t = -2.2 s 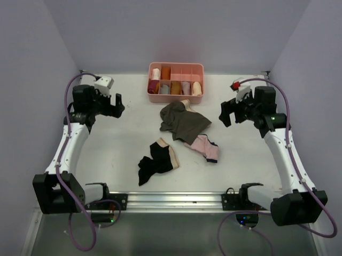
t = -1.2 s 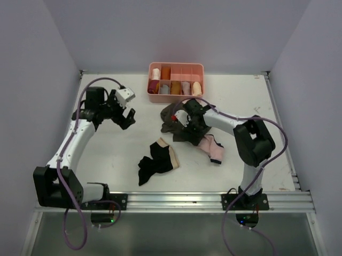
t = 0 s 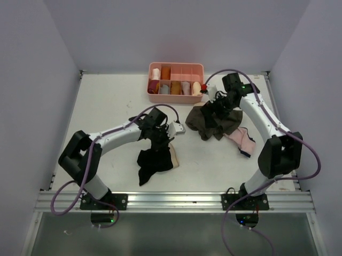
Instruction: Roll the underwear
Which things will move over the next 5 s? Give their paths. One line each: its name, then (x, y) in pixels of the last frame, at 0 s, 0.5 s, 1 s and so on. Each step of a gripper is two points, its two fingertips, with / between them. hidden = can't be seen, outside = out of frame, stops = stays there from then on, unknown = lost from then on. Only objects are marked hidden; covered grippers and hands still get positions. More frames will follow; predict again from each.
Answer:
black underwear with beige waistband: (157, 161) (155, 159) (150, 159) (149, 159) (149, 159) (149, 159) (149, 160) (149, 160) (147, 155) (145, 150) (145, 151)
robot's left gripper: (166, 148)/(166, 148) (159, 137)/(159, 137) (132, 147)/(134, 152) (142, 125)/(147, 132) (151, 134)/(154, 140) (150, 135)/(153, 139) (153, 135)/(155, 138) (153, 139)/(153, 139) (153, 119)/(153, 119) (145, 123)/(145, 123) (140, 122)/(140, 122)
robot's right gripper: (206, 128)/(216, 117) (188, 131)/(196, 122) (177, 128)/(185, 121) (181, 133)/(188, 128) (180, 133)/(188, 126) (176, 128)/(184, 119) (176, 127)/(183, 119) (173, 127)/(179, 118) (168, 129)/(172, 120) (154, 134)/(152, 120) (151, 146)/(145, 132)

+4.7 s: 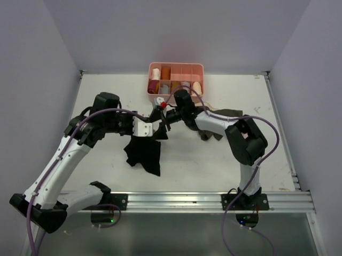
black underwear with beige waistband: (144, 151) (145, 152) (144, 150) (148, 120) (156, 132) (158, 128) (158, 132) (156, 158) (155, 158) (150, 149) (149, 146)
robot's left gripper: (143, 123)/(143, 123) (138, 120)/(138, 120) (132, 116)/(132, 116) (124, 102)/(124, 102) (130, 129)/(130, 129) (125, 109)/(126, 109) (129, 143)/(129, 144) (128, 154)/(127, 165) (129, 144)/(130, 146) (125, 152)/(125, 153) (128, 135)/(130, 140)
robot's right gripper: (150, 139)/(146, 124) (157, 152)/(152, 142) (159, 146)/(159, 145) (173, 98)/(173, 98) (186, 131)/(186, 131) (176, 111)/(176, 111) (183, 146)/(183, 145) (185, 159)/(183, 152) (178, 153)/(178, 153) (162, 130)/(162, 129) (172, 120)/(173, 118)

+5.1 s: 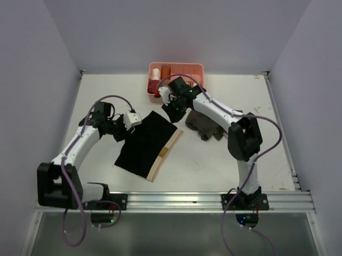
black underwear with beige waistband: (149, 146) (150, 145) (152, 145) (153, 145) (153, 145) (153, 145) (153, 145) (152, 145) (153, 145) (154, 148) (156, 144)
robot's left gripper: (129, 132)/(131, 136) (130, 140)/(131, 142) (133, 148)/(135, 154) (134, 148)/(134, 156) (138, 152)/(139, 159) (137, 153)/(138, 160) (142, 169)/(140, 176) (141, 172)/(139, 179) (141, 172)/(141, 172) (142, 168)/(142, 168) (142, 147)/(142, 147)
robot's right gripper: (172, 122)/(173, 121) (167, 131)/(168, 130) (162, 120)/(164, 118) (185, 147)/(184, 140) (179, 169)/(176, 164) (178, 169)/(174, 163) (174, 166)/(174, 166) (173, 165)/(173, 165) (175, 166)/(175, 166) (178, 168)/(178, 167) (177, 146)/(177, 146)

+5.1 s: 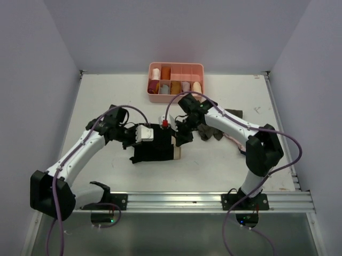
black underwear with beige waistband: (156, 143) (155, 136) (153, 129) (146, 126) (139, 127) (139, 129) (147, 132) (163, 138) stops
robot's left gripper: (142, 144)/(142, 144) (144, 128)/(144, 129) (142, 121)/(142, 121) (136, 120)/(136, 120) (128, 131)/(129, 131) (126, 130)/(129, 133) (128, 119)/(131, 120) (141, 130)/(143, 130) (148, 133)/(150, 133) stops
robot's right gripper: (177, 145)/(177, 145) (176, 131)/(176, 131) (174, 121)/(174, 121) (168, 110)/(168, 110) (159, 108)/(165, 100) (147, 129)/(150, 126) (155, 139)/(157, 137) (176, 127)/(178, 123) (157, 122)/(163, 121) (162, 127)/(169, 126) (161, 125)/(166, 125)

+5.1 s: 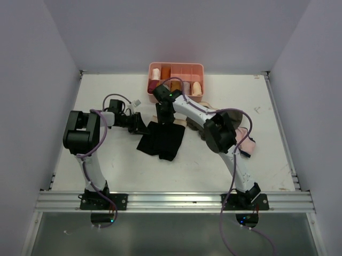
black underwear with beige waistband: (163, 138) (162, 138) (162, 137) (159, 137) (158, 136) (158, 136) (157, 136) (155, 137) (152, 138) (149, 138) (145, 138)
robot's left gripper: (148, 133)/(150, 133) (148, 133)/(150, 133) (148, 133)/(150, 133) (148, 133)/(150, 133) (143, 128)/(148, 128) (150, 127)/(155, 129) (158, 129)/(160, 130) (156, 135)/(156, 135) (155, 134)/(155, 134) (151, 132)/(151, 132) (148, 138)/(148, 138)
robot's right gripper: (161, 125)/(166, 125) (164, 127)/(164, 127) (162, 123)/(162, 123) (157, 125)/(157, 125) (158, 123)/(158, 123) (157, 124)/(157, 124) (158, 125)/(158, 125) (169, 107)/(172, 108) (168, 126)/(168, 126) (171, 144)/(172, 144) (168, 116)/(169, 116)

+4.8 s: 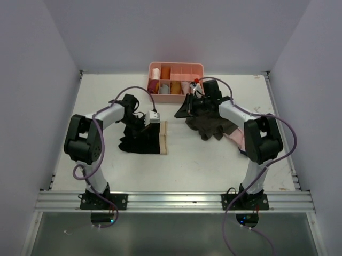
robot's left gripper: (149, 139)/(149, 139) (148, 138)/(148, 139) (148, 137)/(148, 137) (151, 126)/(151, 126) (152, 118)/(152, 118) (152, 124)/(152, 124) (152, 122)/(152, 122) (152, 122)/(152, 122) (153, 119)/(153, 119) (154, 121)/(154, 121) (154, 124)/(154, 124)
robot's right gripper: (174, 117)/(176, 117) (157, 128)/(158, 129) (155, 139)/(156, 139) (158, 146)/(159, 147) (159, 148)/(160, 148) (159, 140)/(160, 140) (161, 128)/(163, 128) (162, 130)/(164, 131) (162, 131)/(163, 131) (163, 131)/(164, 131) (165, 128)/(169, 128)

